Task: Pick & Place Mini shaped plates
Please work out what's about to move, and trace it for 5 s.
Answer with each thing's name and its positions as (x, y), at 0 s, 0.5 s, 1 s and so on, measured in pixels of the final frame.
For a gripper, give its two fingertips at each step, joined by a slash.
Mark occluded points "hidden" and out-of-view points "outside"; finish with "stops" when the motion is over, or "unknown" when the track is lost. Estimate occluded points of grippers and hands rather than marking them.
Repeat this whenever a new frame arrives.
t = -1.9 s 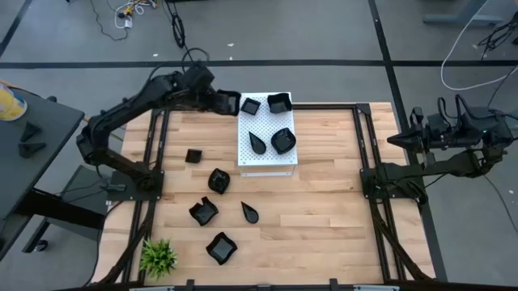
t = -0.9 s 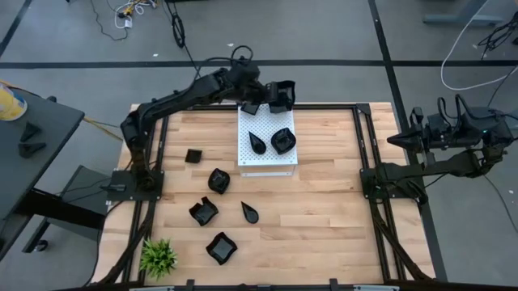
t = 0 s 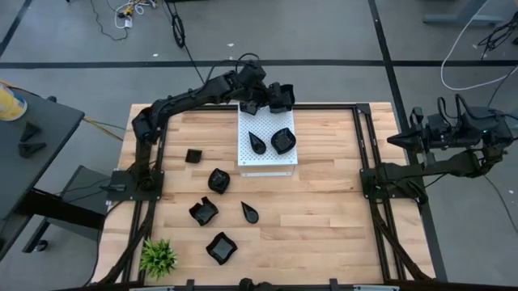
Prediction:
robot's left gripper: (274, 102)/(274, 102) (271, 103)/(272, 102) (269, 104)/(269, 104) (268, 104)/(270, 103) (270, 104)/(274, 103) (274, 106)/(278, 107) (276, 122)/(280, 124) (261, 131)/(264, 133) (238, 131)/(242, 133) (206, 147)/(210, 149) (186, 156)/(194, 159)

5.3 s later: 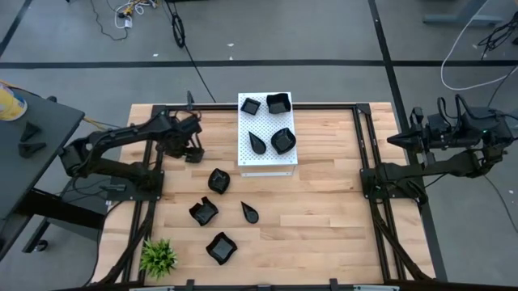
small black square plate: (193, 156) (193, 156) (193, 156) (194, 156) (194, 156) (196, 157) (201, 157) stops
robot's left gripper: (181, 157)/(192, 160) (183, 154)/(193, 155) (182, 152)/(192, 154) (182, 155)/(193, 158) (187, 156)/(193, 157) (190, 158)/(193, 159) (194, 159)/(195, 160) (201, 150)/(203, 150) (197, 149)/(200, 150) (193, 155)/(202, 157) (197, 155)/(203, 156)

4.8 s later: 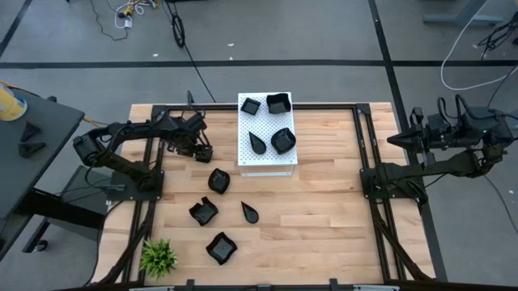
small black square plate: (204, 156) (204, 156) (205, 156) (206, 157) (207, 158) (212, 146) (219, 132) (230, 119) (240, 105) (246, 102) (249, 103)
robot's left gripper: (194, 156)/(202, 157) (198, 156)/(201, 156) (199, 159)/(203, 159) (201, 160)/(202, 160) (203, 161)/(203, 161) (206, 151)/(206, 151) (211, 130)/(211, 130) (219, 111)/(219, 111) (232, 104)/(233, 104) (242, 102)/(243, 102) (243, 104)/(243, 104)

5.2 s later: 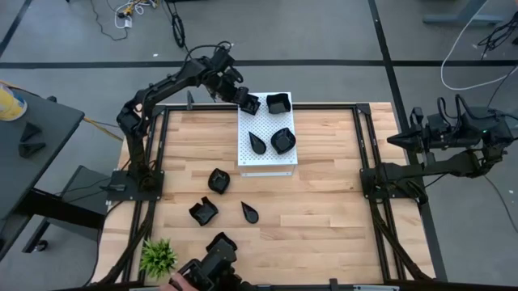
robot's left gripper: (243, 104)/(244, 104) (244, 105)/(244, 105) (243, 104)/(244, 104) (243, 104)/(244, 104) (242, 106)/(243, 106) (244, 107)/(244, 107) (244, 107)/(245, 108) (243, 108)/(246, 108) (240, 102)/(244, 103) (236, 106)/(240, 108) (234, 112)/(237, 115)

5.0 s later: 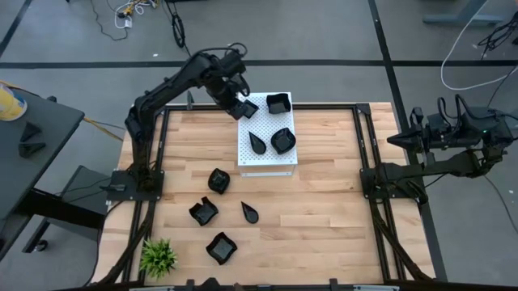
robot's left gripper: (234, 112)/(237, 115) (239, 127)/(243, 131) (232, 143)/(235, 147) (218, 157)/(222, 160) (211, 169)/(215, 172) (207, 175)/(214, 181) stops

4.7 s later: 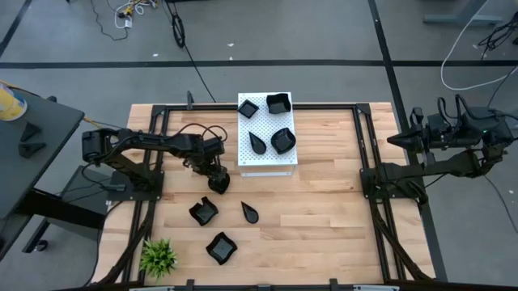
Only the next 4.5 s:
black leaf-shaped plate: (219, 181) (219, 182) (220, 184) (220, 185) (217, 183) (211, 178) (231, 158) (256, 141) (277, 135) (285, 136)
robot's left gripper: (210, 175)/(216, 178) (211, 179)/(215, 180) (212, 179)/(214, 180) (213, 180)/(214, 181) (210, 176)/(210, 177) (204, 170)/(204, 170) (220, 150)/(220, 150) (248, 133)/(248, 134) (267, 131)/(268, 131) (275, 132)/(276, 132)

